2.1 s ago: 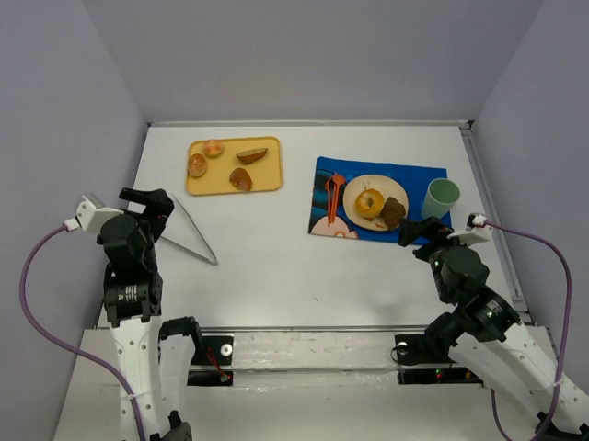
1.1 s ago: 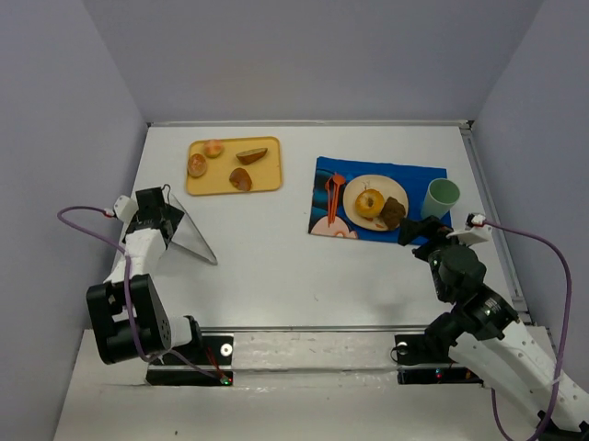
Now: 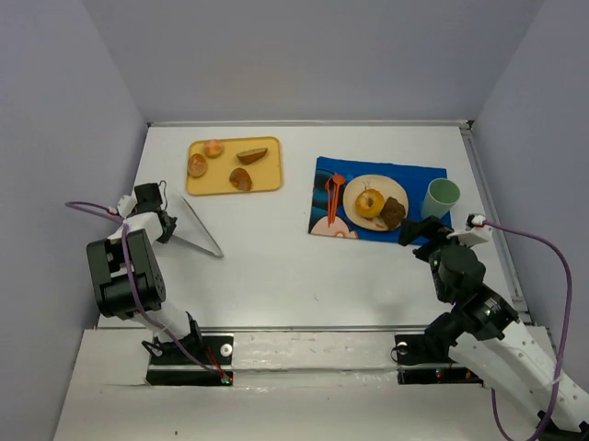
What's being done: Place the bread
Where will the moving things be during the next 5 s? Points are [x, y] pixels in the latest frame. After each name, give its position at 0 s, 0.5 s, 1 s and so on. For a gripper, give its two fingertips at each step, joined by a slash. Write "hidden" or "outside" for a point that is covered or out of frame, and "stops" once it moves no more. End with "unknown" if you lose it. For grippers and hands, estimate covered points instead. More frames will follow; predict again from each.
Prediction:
metal tongs: [192, 232] [225, 202] [248, 195] [252, 203] [251, 206] [251, 205] [249, 201] [252, 197] [270, 175] [283, 164] [293, 178]
robot's left gripper: [168, 233]/[168, 233] [205, 190]/[205, 190] [243, 177]/[243, 177] [252, 189]/[252, 189] [251, 189]/[251, 189] [250, 188]/[250, 188] [249, 186]/[250, 189] [247, 185]/[253, 196] [230, 184]/[244, 196] [194, 211]/[215, 192] [183, 216]/[204, 194]
robot's right gripper: [404, 218]/[430, 231] [381, 223]/[408, 226] [316, 261]/[324, 236] [282, 271]/[277, 234] [255, 260]/[249, 226] [248, 250]/[242, 222] [245, 244]/[241, 227] [251, 232]/[249, 221] [277, 199]/[278, 189] [284, 188]/[295, 182] [287, 196]/[299, 189]

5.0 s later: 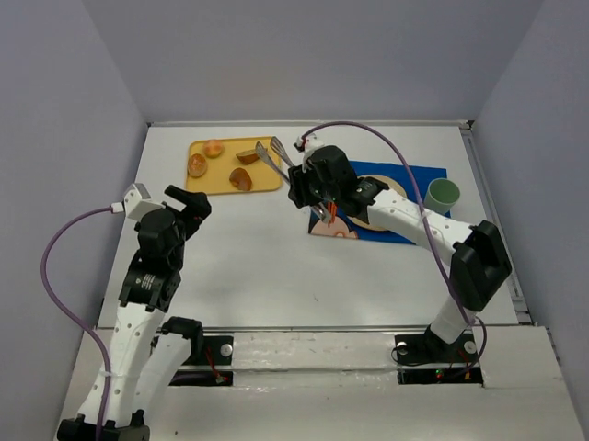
metal tongs: [293, 178] [273, 179] [265, 194] [272, 195] [326, 199] [373, 221] [373, 213] [340, 201] [260, 226] [232, 243] [232, 243]
brown bread slice: [240, 179] [240, 179] [240, 178] [250, 175] [309, 160] [364, 183] [350, 173] stops
robot's left gripper: [182, 215]/[203, 194] [189, 219]/[211, 198] [191, 218]/[212, 197] [191, 217]/[212, 197] [192, 216]/[213, 196] [194, 217]/[216, 197] [195, 217]/[216, 198] [194, 217]/[216, 197] [191, 218]/[210, 198] [189, 222]/[208, 201] [193, 219]/[213, 199]
robot's right gripper: [288, 196]/[300, 190] [270, 197]/[286, 188] [265, 211]/[281, 201] [270, 207]/[277, 203] [318, 202]/[327, 199] [367, 234]/[379, 233] [364, 226]/[383, 226] [335, 209]/[350, 206] [246, 239]/[264, 231] [228, 246]/[254, 233] [326, 212]/[357, 210]

